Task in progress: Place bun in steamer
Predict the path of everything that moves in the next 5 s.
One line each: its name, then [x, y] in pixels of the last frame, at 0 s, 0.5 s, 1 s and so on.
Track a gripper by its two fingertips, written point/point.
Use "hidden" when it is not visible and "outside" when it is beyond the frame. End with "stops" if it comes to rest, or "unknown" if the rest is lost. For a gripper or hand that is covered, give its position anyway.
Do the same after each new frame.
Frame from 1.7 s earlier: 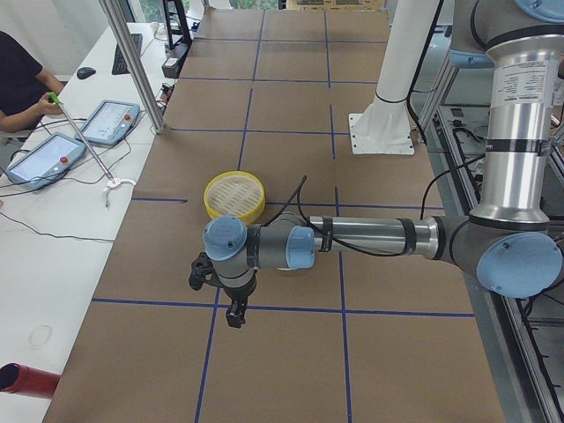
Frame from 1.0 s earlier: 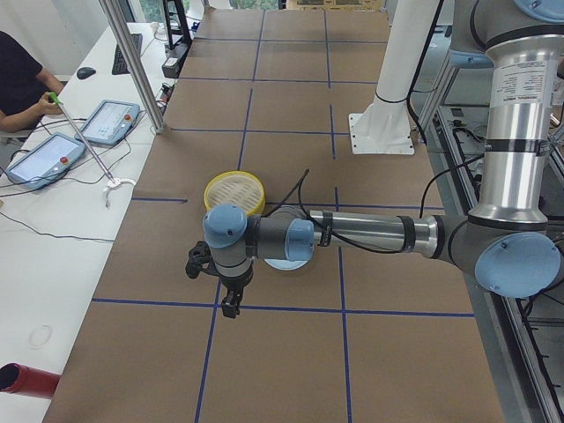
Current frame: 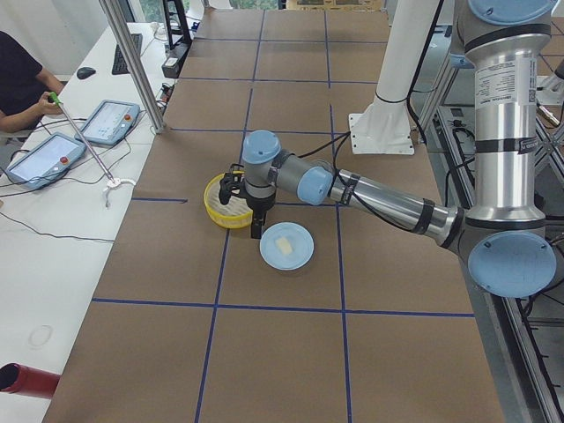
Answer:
pale bun: [284, 245] [284, 245] [284, 245] [284, 245] [284, 245] [284, 245] [284, 245] [284, 244] [284, 240] [284, 235] [264, 213]
black robot gripper: [256, 238]/[259, 229] [261, 240]/[265, 231] [267, 241]/[270, 233] [271, 245]/[275, 235] [274, 249]/[277, 239] [277, 254]/[280, 243] [278, 252]/[281, 243] [279, 250]/[282, 242] [279, 244]/[282, 237] [279, 239]/[282, 233] [259, 216]/[262, 209]

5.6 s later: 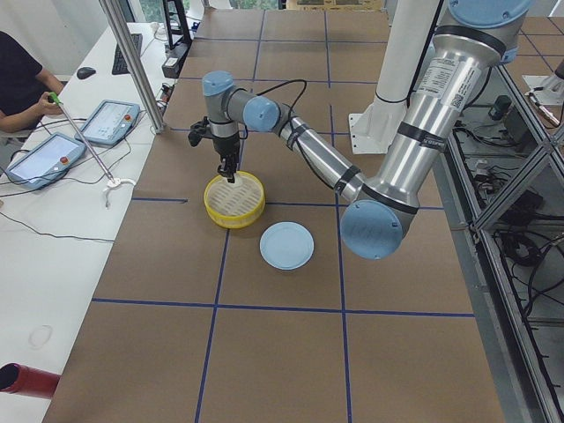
pale bun: [234, 181] [235, 185] [236, 189] [237, 194] stops
black robot gripper: [230, 182]/[233, 176] [231, 187]/[234, 181] [232, 192]/[234, 186] [233, 196]/[235, 191] [231, 196]/[234, 190] [227, 198]/[231, 191] [218, 209]/[222, 202] [218, 236]/[223, 228] [240, 298]/[245, 290] [249, 322]/[253, 313] [249, 323]/[254, 314]

